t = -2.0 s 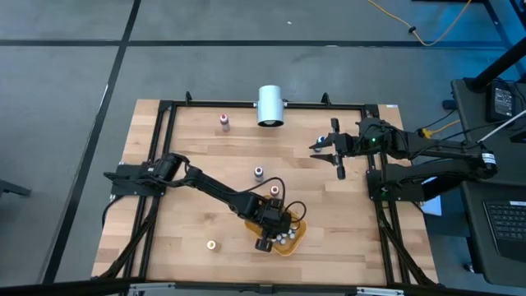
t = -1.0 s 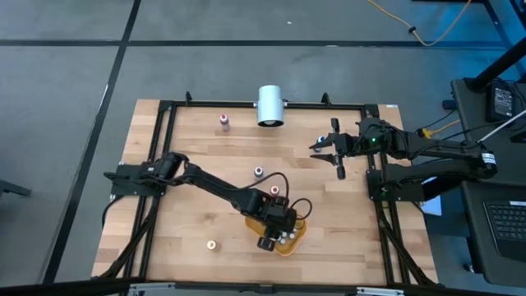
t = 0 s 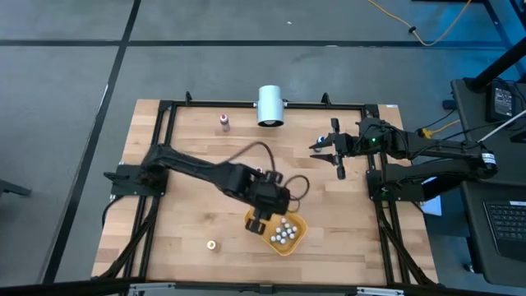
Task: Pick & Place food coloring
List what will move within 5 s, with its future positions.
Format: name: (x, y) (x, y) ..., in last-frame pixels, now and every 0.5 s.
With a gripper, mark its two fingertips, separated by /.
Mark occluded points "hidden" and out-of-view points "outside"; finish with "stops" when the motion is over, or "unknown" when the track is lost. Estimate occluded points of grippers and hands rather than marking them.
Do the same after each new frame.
robot's left gripper: (278, 203)/(275, 211) (253, 158)/(252, 166) (243, 135)/(242, 143) (244, 144)/(243, 151) (257, 153)/(256, 161) (257, 161)/(257, 173) (261, 165)/(260, 177) (261, 167)/(261, 178) (262, 168)/(262, 177) (263, 168)/(263, 175) (267, 159)/(267, 167)

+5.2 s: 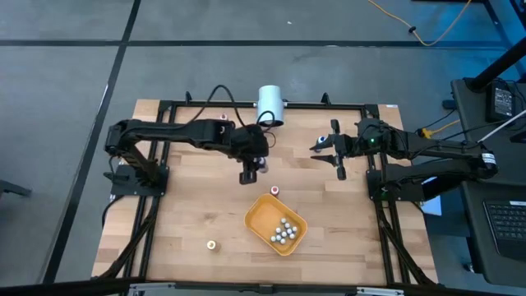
purple food coloring bottle: (262, 164) (256, 179) (258, 197) (262, 202) hidden hidden hidden hidden hidden hidden hidden
robot's left gripper: (264, 158)/(264, 166) (257, 170)/(256, 178) (259, 189)/(256, 198) (270, 197)/(267, 207) (275, 200)/(273, 209) (271, 203)/(269, 212) (268, 203)/(266, 211) (271, 200)/(269, 208) (271, 201)/(269, 209) (271, 200)/(269, 209) (270, 193)/(267, 205)

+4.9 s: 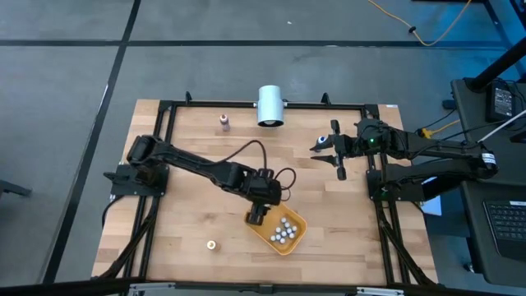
robot's left gripper: (274, 196)/(271, 208) (245, 188)/(244, 201) (223, 194)/(222, 208) (204, 221)/(204, 235) (204, 222)/(206, 236) (208, 231)/(212, 250) (213, 235)/(217, 253) (213, 237)/(216, 253) (214, 242)/(216, 252) (220, 243)/(222, 252) (230, 224)/(231, 233)

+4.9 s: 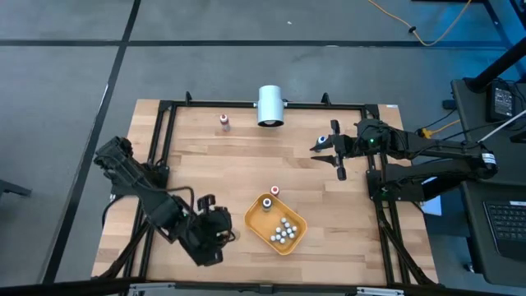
robot's left gripper: (228, 227)/(230, 236) (244, 216)/(245, 225) (259, 206)/(258, 216) (261, 213)/(261, 222) (261, 211)/(261, 220) (261, 208)/(261, 216) (260, 206)/(261, 214) (259, 205)/(259, 214) (262, 200)/(263, 211) (267, 173)/(268, 184) (246, 150)/(247, 160)

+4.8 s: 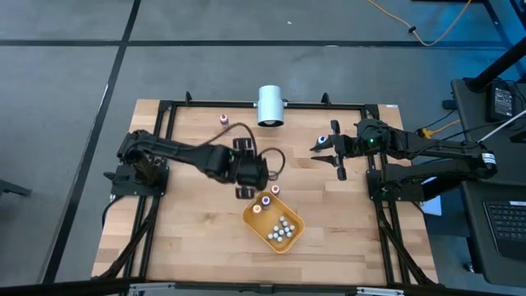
pink food coloring bottle: (224, 123) hidden (224, 123) (224, 123) (224, 123) hidden hidden hidden (232, 128) (235, 144) (249, 171)
robot's left gripper: (255, 160)/(255, 171) (230, 130)/(231, 140) (219, 112)/(220, 122) (221, 105)/(224, 117) (223, 111)/(226, 123) (224, 117)/(227, 128) (226, 119)/(228, 125) (227, 119)/(228, 125) (232, 119)/(232, 126) (233, 133)/(232, 141) (250, 163)/(247, 172)

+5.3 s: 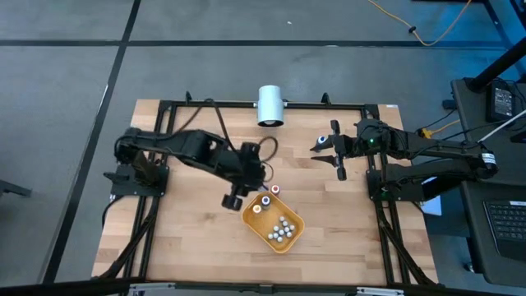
pink food coloring bottle: (261, 186) hidden hidden hidden hidden hidden hidden hidden (249, 218) stops
robot's left gripper: (259, 178)/(257, 187) (261, 205)/(259, 214) (254, 216)/(252, 224) (253, 214)/(252, 222) (253, 216)/(252, 224) (252, 213)/(251, 222) (252, 209)/(249, 221) (260, 193)/(259, 206) (248, 165)/(248, 177) (227, 144)/(229, 155) (212, 132)/(214, 141)

